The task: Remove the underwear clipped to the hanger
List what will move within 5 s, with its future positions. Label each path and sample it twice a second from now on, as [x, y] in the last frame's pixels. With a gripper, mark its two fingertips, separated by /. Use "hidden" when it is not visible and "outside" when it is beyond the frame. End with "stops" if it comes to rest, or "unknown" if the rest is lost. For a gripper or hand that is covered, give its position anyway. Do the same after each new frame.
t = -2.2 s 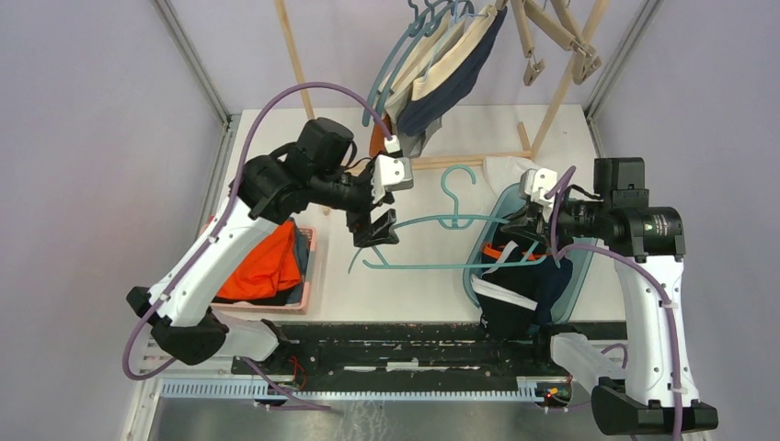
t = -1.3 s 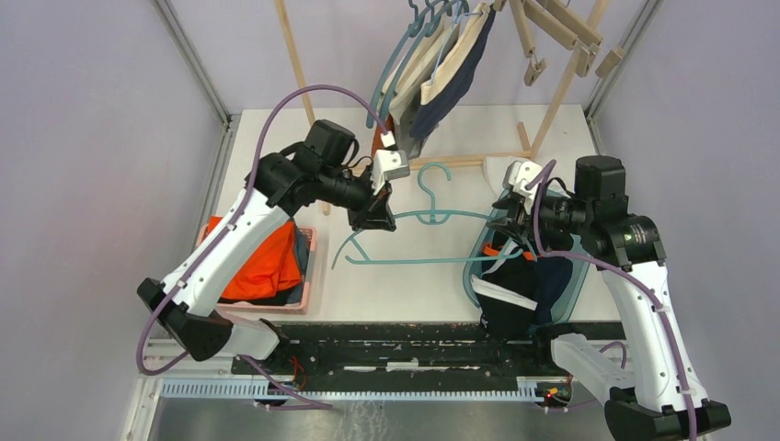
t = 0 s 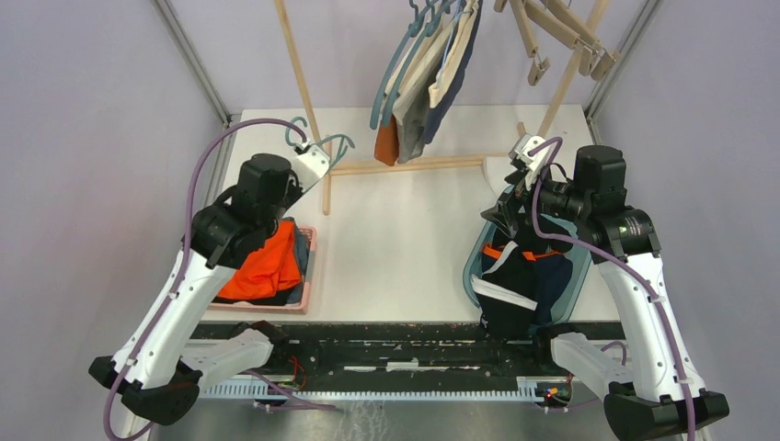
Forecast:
teal plastic hanger: [308, 161] [327, 117] [347, 53] [343, 46] [343, 41] [343, 39] [340, 37] [336, 36] [331, 37] stops
robot's left gripper: [271, 185]/[271, 185] [296, 131]/[296, 131] [304, 75]/[304, 75] [300, 56]/[300, 56] [304, 50]/[304, 50] [307, 50]/[307, 50] [310, 50]/[310, 50] [310, 52]/[310, 53] [292, 54]/[320, 72] [254, 58]/[299, 79] [227, 63]/[278, 82]
robot's right gripper: [483, 211]/[505, 179] [482, 213]/[504, 181] [479, 216]/[499, 184] [476, 219]/[494, 186] [473, 222]/[491, 188] [472, 223]/[489, 190] [472, 223]/[488, 190] [471, 224]/[488, 191] [471, 224]/[487, 191] [490, 254]/[504, 220] [499, 308]/[501, 278]

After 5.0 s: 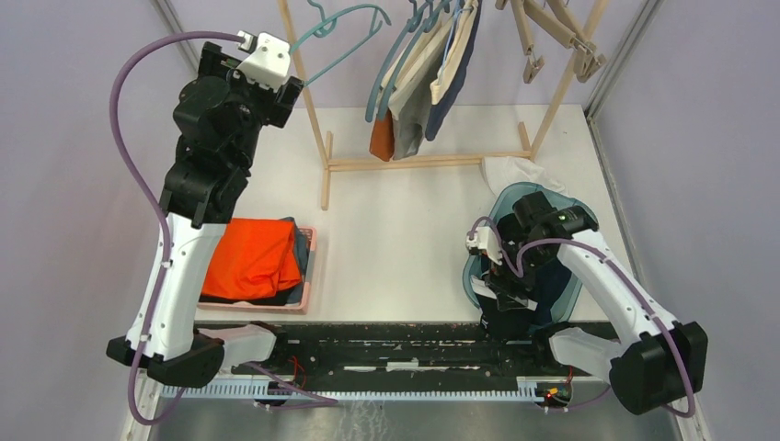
black underwear with white waistband: [507, 307] [503, 299] [502, 272] [521, 258] [516, 266] stops
robot's left gripper: [227, 63]/[277, 82] [244, 79]/[292, 102] [243, 87]/[291, 112] [254, 90]/[301, 116] [281, 100]/[322, 128] [314, 105]/[350, 127] [334, 62]/[367, 76] [349, 61]/[379, 74] [355, 63]/[384, 76] [361, 64]/[384, 73] [378, 63]/[395, 71]
robot's right gripper: [499, 308]/[501, 278] [498, 287]/[498, 287] [517, 238]/[517, 238] [543, 228]/[543, 228] [520, 256]/[522, 253] [502, 229]/[523, 205] [484, 236]/[503, 214] stops

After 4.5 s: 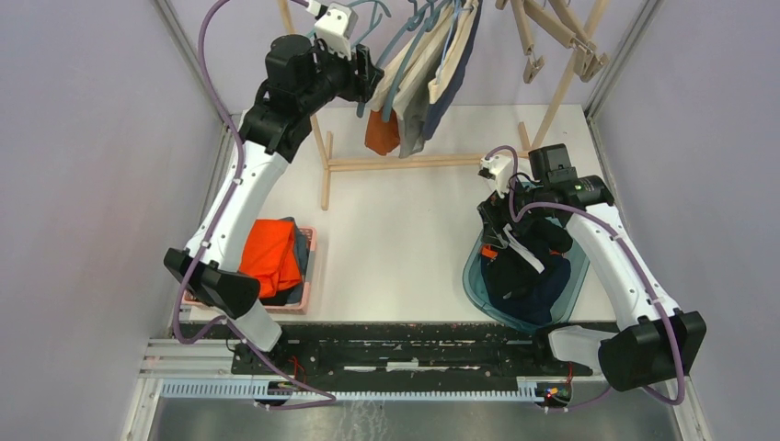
blue-grey plastic hanger: [394, 52] [393, 52] [393, 52] [388, 52] [379, 50] [371, 49] stops
rust underwear with cream waistband: [391, 97] [390, 97] [390, 97] [386, 96] [381, 93] [378, 89] [377, 90] [380, 89] [381, 86] stops
robot's left gripper: [363, 64]/[385, 73] [378, 62]/[395, 69] [384, 58]/[395, 63] [388, 59]/[391, 60] [374, 57]/[378, 59] stops

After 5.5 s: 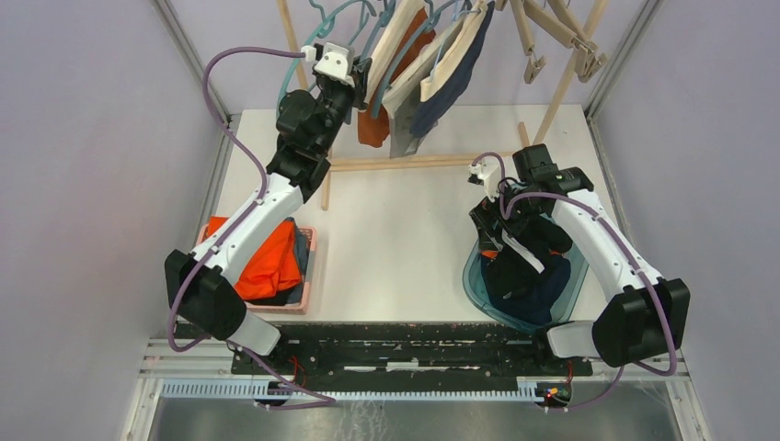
blue-grey plastic hanger: [370, 49] [369, 51] [350, 62] [325, 75] [314, 141] [322, 188] [366, 195] [394, 191] [402, 189] stops
rust underwear with cream waistband: [386, 77] [387, 74] [361, 92] [329, 116] [312, 179] [312, 227] [355, 225] [386, 221] [395, 224] [397, 228] [399, 229]
robot's left gripper: [367, 57]/[371, 59] [366, 59]/[369, 60] [349, 76]/[353, 78] [308, 99]/[312, 101] [299, 154]/[303, 156] [302, 194]/[305, 197] [341, 192]/[343, 196] [353, 191]/[355, 195] [357, 190]/[358, 193] [354, 188]/[355, 191] [352, 181]/[353, 184]
robot's right gripper: [480, 248]/[499, 226] [480, 248]/[499, 227] [480, 249]/[499, 228] [479, 250]/[498, 228] [476, 250]/[494, 227] [467, 240]/[483, 213] [457, 245]/[471, 215] [459, 225]/[477, 200] [464, 218]/[470, 207] [468, 213]/[469, 212] [472, 208]/[473, 207]

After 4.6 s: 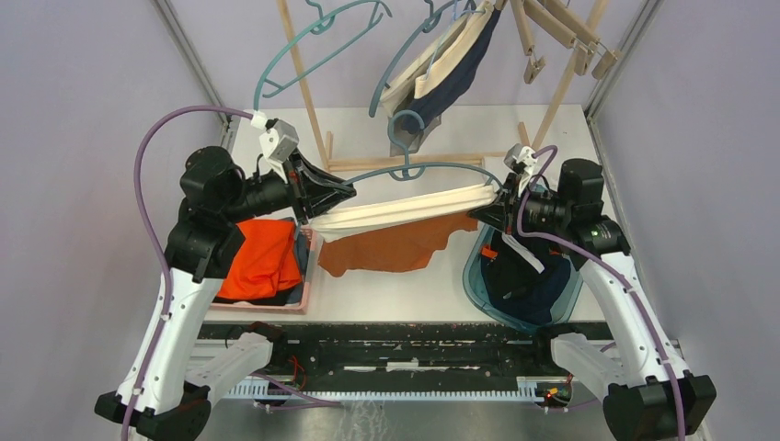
teal plastic hanger: [318, 51] [322, 53] [325, 55] [327, 57] [325, 58] [323, 59] [322, 60] [328, 59] [336, 59] stops
blue-grey plastic hanger: [403, 188] [405, 183] [407, 179] [409, 172] [412, 169] [409, 163] [404, 155] [404, 155] [405, 158] stops
rust underwear with cream waistband: [397, 229] [399, 228] [402, 226] [403, 219] [408, 218] [412, 212] [415, 204] [412, 205] stops
robot's left gripper: [354, 186]/[355, 189] [351, 181]/[353, 184] [350, 176]/[351, 178] [351, 168]/[352, 170] [354, 167]/[355, 169] [351, 166]/[352, 168] [339, 156]/[341, 157] [341, 153]/[343, 155] [348, 157]/[349, 158] [350, 156]/[352, 158] [352, 163]/[354, 165]
robot's right gripper: [469, 211]/[469, 210] [473, 206]/[474, 205] [476, 200]/[476, 199] [478, 199]/[483, 190] [475, 201]/[478, 193] [482, 197]/[482, 196] [488, 193]/[488, 193] [475, 200]/[475, 200] [461, 207]/[461, 207] [460, 210]/[462, 207] [476, 183]/[483, 175]

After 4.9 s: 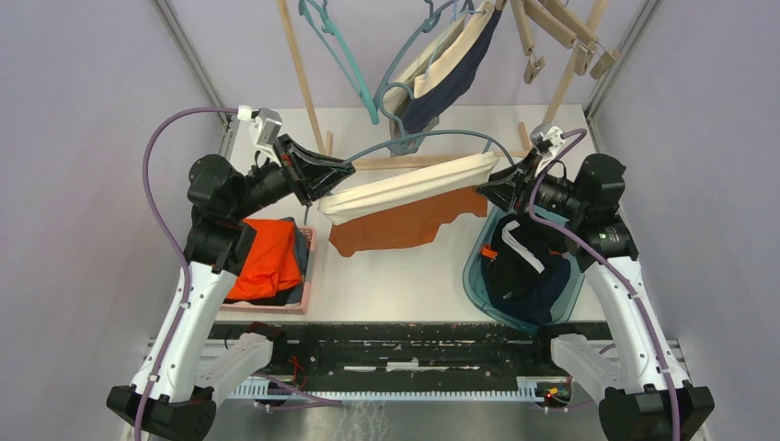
blue-grey plastic hanger: [409, 162] [414, 156] [414, 157] [412, 161] [412, 159] [413, 144] [414, 142] [419, 150] [417, 153] [404, 157] [386, 170]
rust underwear with cream waistband: [407, 206] [411, 204] [412, 206] [412, 210] [413, 211] [414, 210] [413, 212] [399, 236] [374, 279] stops
robot's right gripper: [476, 186]/[482, 178] [475, 178]/[481, 170] [483, 168]/[485, 164] [486, 172]/[486, 172] [487, 171]/[487, 171] [495, 171]/[495, 171] [493, 172]/[493, 172] [485, 176]/[486, 176] [482, 181]/[489, 178] [483, 196]/[503, 179] [481, 208]/[501, 186]

